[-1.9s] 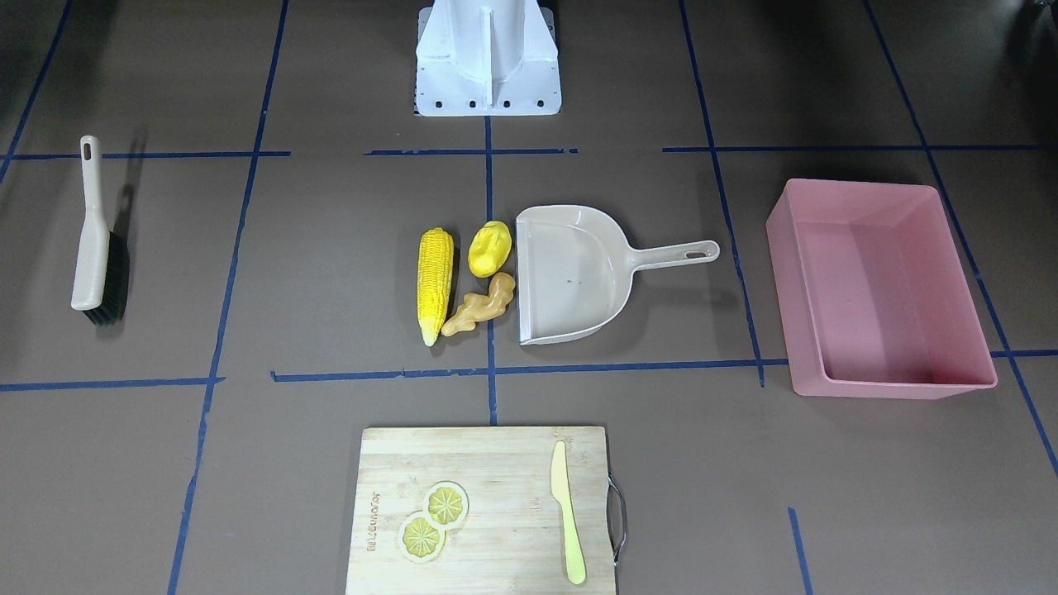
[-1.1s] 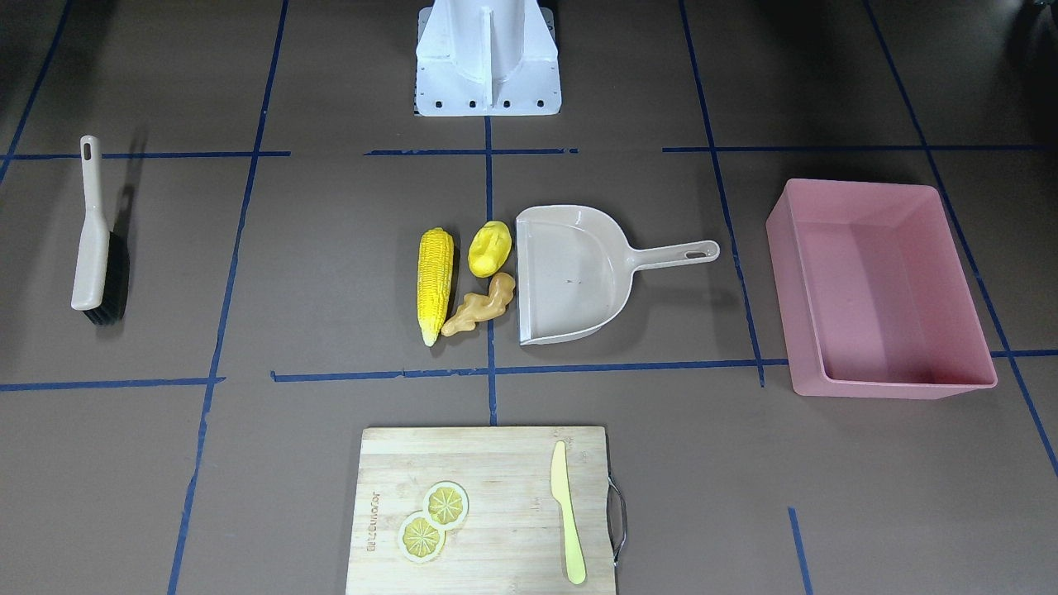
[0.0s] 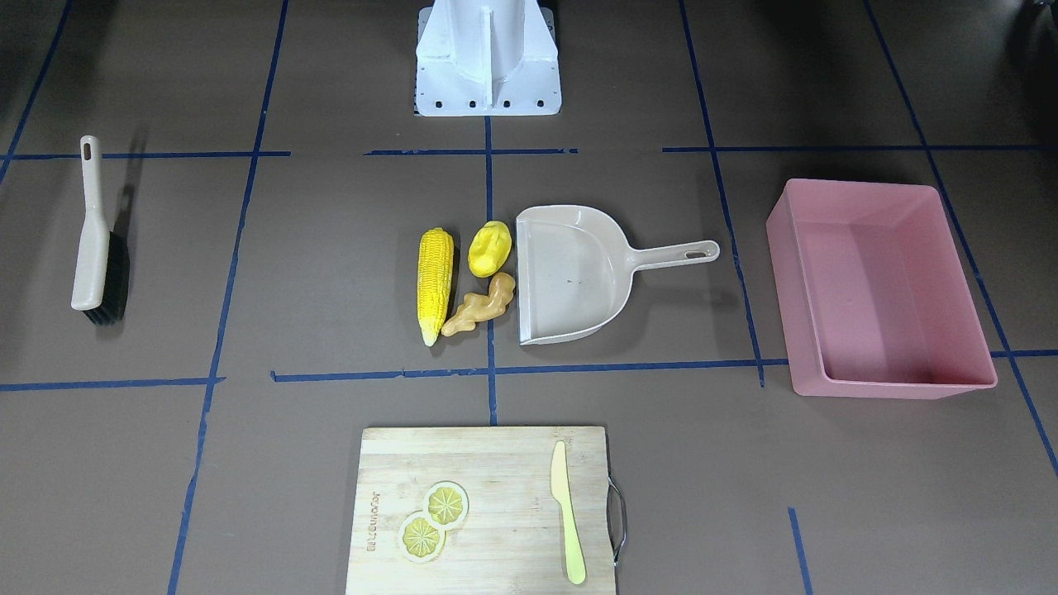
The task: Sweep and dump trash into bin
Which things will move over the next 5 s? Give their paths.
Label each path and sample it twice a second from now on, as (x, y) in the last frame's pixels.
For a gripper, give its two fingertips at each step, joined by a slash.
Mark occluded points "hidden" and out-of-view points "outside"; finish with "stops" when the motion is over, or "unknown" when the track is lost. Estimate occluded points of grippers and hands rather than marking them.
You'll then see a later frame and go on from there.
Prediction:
robot's left gripper: outside outside outside outside/(1024, 188) (986, 233)/(909, 196) (857, 237)/(798, 193) (817, 240)/(770, 188) (781, 233)/(748, 174) (776, 241)/(747, 182) (773, 253)/(747, 193) (773, 262)/(749, 203)
robot's right gripper: outside outside outside outside outside outside (55, 212)/outside (116, 206)/(58, 206) (130, 193)/(73, 192) (130, 193)/(78, 192) (114, 190)/(97, 190)

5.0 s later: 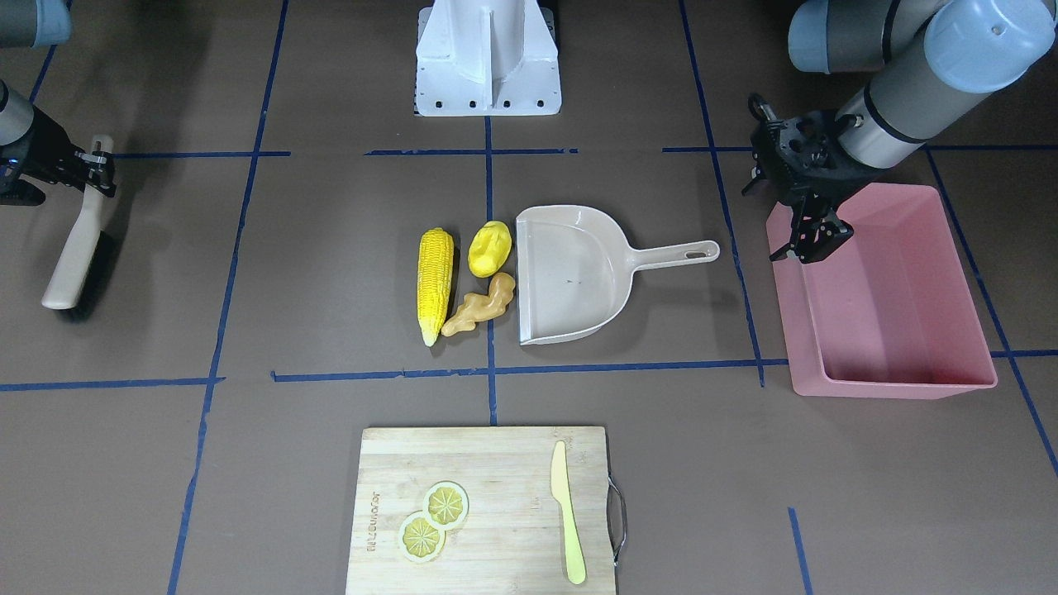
white hand brush with black bristles: (81, 245) (78, 244) (75, 243) (73, 243) (73, 241) (71, 242) (69, 243) (69, 243) (69, 243) (115, 247) (177, 252)
robot's left gripper: (774, 261)/(749, 201) (758, 276)/(740, 217) (709, 266)/(698, 207) (681, 275)/(674, 217) (670, 279)/(664, 223) (671, 287)/(664, 233) (670, 288)/(662, 236) (664, 277)/(657, 240) (675, 268)/(671, 250) stops
robot's right gripper: (114, 191)/(97, 190) (108, 184)/(91, 183) (108, 183)/(92, 184) (114, 181)/(97, 182) (114, 180)/(97, 181) (112, 181)/(96, 182) (110, 181)/(94, 182) (109, 181)/(92, 183) (114, 183)/(98, 184) (140, 188)/(122, 189) (195, 196)/(178, 197)

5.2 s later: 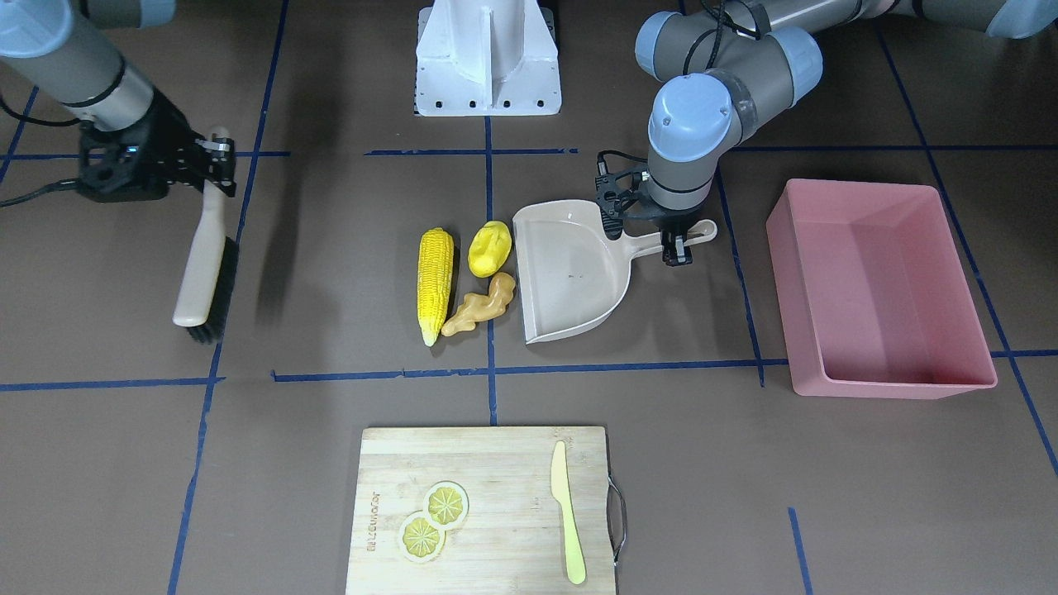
white hand brush with black bristles: (207, 255) (258, 255) (309, 255) (363, 255) (428, 255) (485, 251) (517, 242) (521, 236) (519, 233) (518, 229) (506, 218)
white dustpan: (580, 266) (579, 265) (578, 265) (577, 264) (576, 264) (575, 264) (575, 265) (571, 266) (565, 266) (558, 266) (555, 269)
yellow corn cob: (435, 284) (435, 284) (435, 284) (443, 284) (476, 284) (510, 282) (537, 278) (537, 278) (530, 281) (523, 283) (519, 289)
yellow lemon-like toy: (489, 248) (489, 248) (489, 248) (495, 247) (517, 242) (547, 238) (584, 240) (583, 240) (576, 241) (568, 242) (564, 245)
tan ginger root: (481, 306) (481, 306) (481, 306) (485, 308) (502, 317) (524, 320) (551, 309) (552, 309) (546, 312) stops
robot's left gripper: (670, 259)/(666, 241) (668, 259)/(664, 241) (666, 258)/(663, 240) (666, 261)/(663, 243) (666, 261)/(663, 243) (664, 261)/(661, 243) (664, 261)/(660, 243) (660, 260)/(657, 242) (653, 262)/(650, 244) (644, 267)/(641, 249) (643, 273)/(640, 255)
robot's right gripper: (229, 192)/(212, 194) (305, 178)/(287, 179) (331, 185)/(313, 185) (365, 198)/(348, 198) (410, 196)/(394, 197) (478, 199)/(463, 201) (507, 188)/(491, 190) (513, 182)/(498, 184) (511, 178)/(495, 181) (511, 178)/(495, 181) (508, 168)/(492, 171)

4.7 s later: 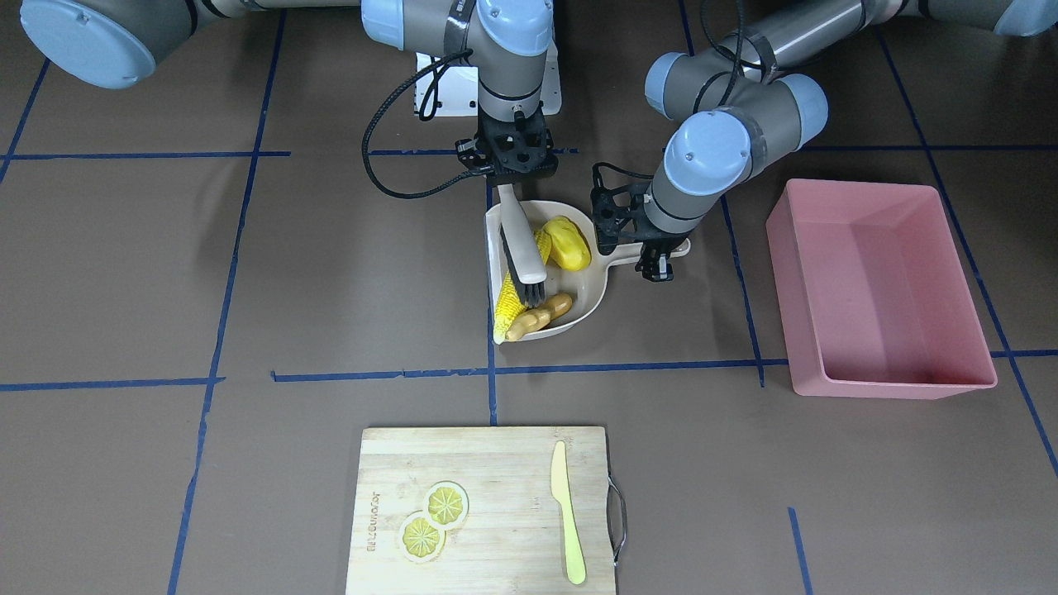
white hand brush with black bristles: (517, 228) (499, 212) (424, 218) (350, 228) (298, 243) (217, 255) (132, 267) (76, 271) (69, 262) (61, 253) (58, 250)
white dustpan: (555, 266) (555, 271) (555, 268) (564, 261) (600, 241) (752, 229) (923, 219) (1032, 214) (1043, 216) (1054, 218) (1056, 213)
yellow corn cob: (521, 284) (518, 292) (518, 292) (528, 286) (567, 267) (733, 254) (919, 241) (1038, 234) (1046, 236) (1055, 239) (997, 255)
yellow lemon-like toy: (565, 243) (564, 246) (565, 242) (576, 232) (612, 208) (753, 193) (911, 179) (1015, 172) (1033, 178) (1051, 183) (1027, 195)
tan ginger root: (539, 316) (549, 322) (555, 323) (570, 320) (615, 303) hidden hidden hidden hidden hidden hidden
robot's left gripper: (641, 270)/(638, 252) (642, 273)/(638, 255) (639, 269)/(636, 251) (659, 264)/(654, 243) (751, 216)/(743, 193) (888, 180)/(874, 157) (1022, 167)/(1001, 147) outside outside outside outside
robot's right gripper: (511, 177)/(495, 179) (498, 156)/(481, 159) (456, 154)/(437, 157) (360, 168)/(339, 169) (285, 190)/(263, 192) (179, 203)/(155, 206) (130, 203)/(106, 205) (117, 200)/(94, 201) (103, 188)/(82, 188) (94, 182)/(74, 182) (93, 183)/(74, 183)

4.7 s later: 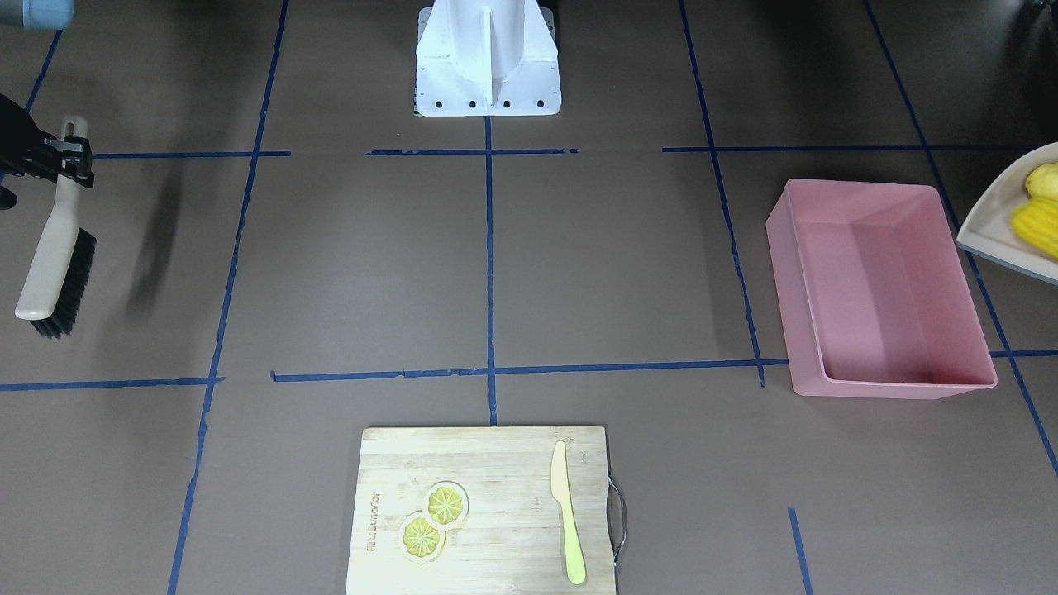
white hand brush with black bristles: (58, 250) (59, 250) (59, 251) (58, 252) (54, 254) (57, 253) (65, 251) (73, 249) (81, 249) stops
white dustpan: (1056, 218) (1056, 210) (1056, 202) (1056, 201) (1055, 205) (1029, 208) (986, 209) (942, 211) (899, 210) (826, 213) (716, 224)
yellow corn cob: (1056, 240) (960, 265) (861, 290) (814, 303) stops
yellow lemon-like toy: (1056, 185) (1008, 202) (958, 218) (909, 236) (860, 254) (838, 261) stops
robot's left gripper: outside outside outside outside outside outside outside/(1038, 127) (1038, 143)/(1011, 129) (1011, 148)/(985, 133) (913, 167)/(895, 149) (799, 222)/(790, 204)
robot's right gripper: (94, 182)/(74, 183) (93, 183)/(74, 183) (94, 184)/(75, 184) (95, 184)/(76, 185) (88, 190)/(70, 191) (81, 190)/(64, 190) (89, 187)/(72, 187) (101, 188)/(84, 189) (112, 191)/(82, 192) (120, 194)/(60, 198) (55, 215)/outside

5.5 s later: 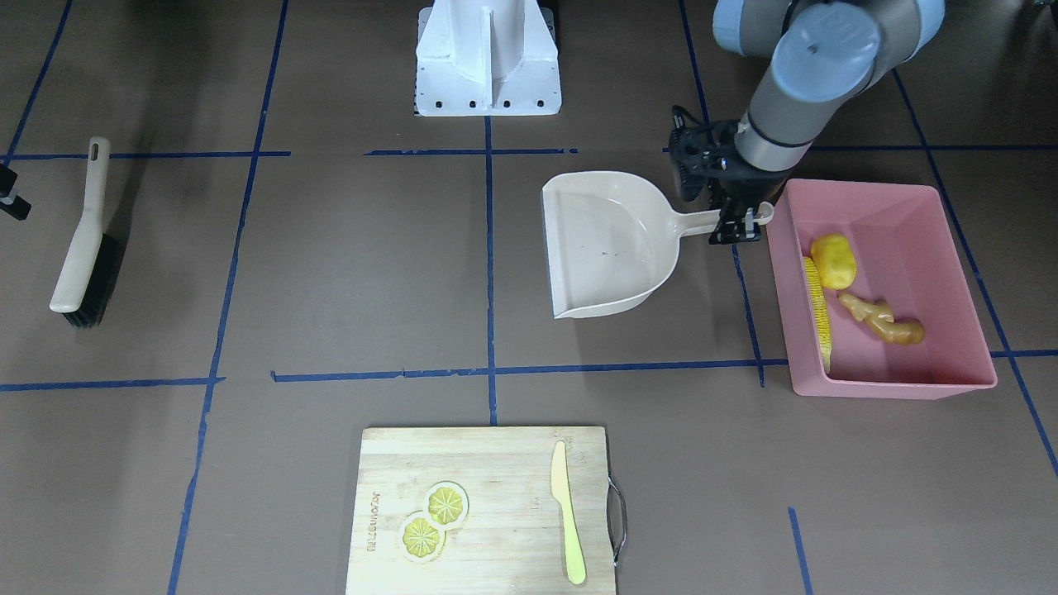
white dustpan: (618, 240) (600, 249) (589, 252) (582, 252) stops
robot's left gripper: (717, 242)/(712, 223) (690, 254)/(687, 235) (676, 258)/(673, 240) (662, 252)/(659, 234) (660, 251)/(657, 232) (661, 257)/(656, 220) (677, 259)/(667, 209) (786, 235)/(755, 183) (1001, 236)/(932, 194) outside outside
robot's right gripper: (31, 216)/outside (29, 216)/outside (28, 217)/outside (29, 216)/outside (28, 217)/outside (29, 218)/outside (30, 217)/outside (31, 219)/outside (28, 222)/outside (6, 235)/outside outside

